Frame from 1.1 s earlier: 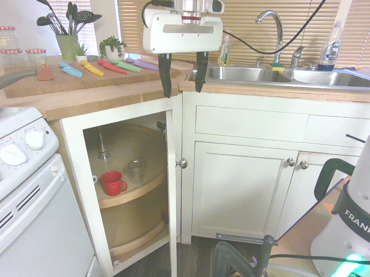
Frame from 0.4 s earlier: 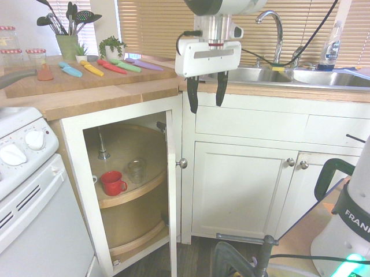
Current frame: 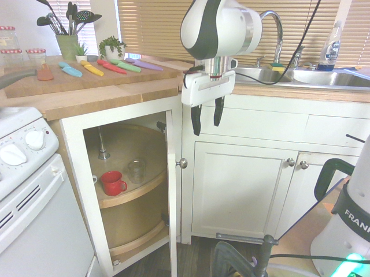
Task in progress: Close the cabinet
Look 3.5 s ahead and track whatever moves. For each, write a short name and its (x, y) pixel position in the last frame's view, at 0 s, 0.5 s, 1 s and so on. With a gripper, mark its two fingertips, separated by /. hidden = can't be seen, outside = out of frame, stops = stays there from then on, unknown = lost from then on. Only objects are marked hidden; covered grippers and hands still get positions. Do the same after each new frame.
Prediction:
white cabinet door with metal knob: (172, 197) (172, 197) (172, 197) (172, 197) (172, 197) (167, 197) (154, 195) (143, 193)
robot gripper: (197, 135)/(216, 126) (187, 148)/(202, 136) (186, 147)/(199, 136) (188, 145)/(196, 138) (188, 144)/(192, 141) (178, 144)/(181, 142) (156, 143)/(158, 141) (138, 141)/(140, 140)

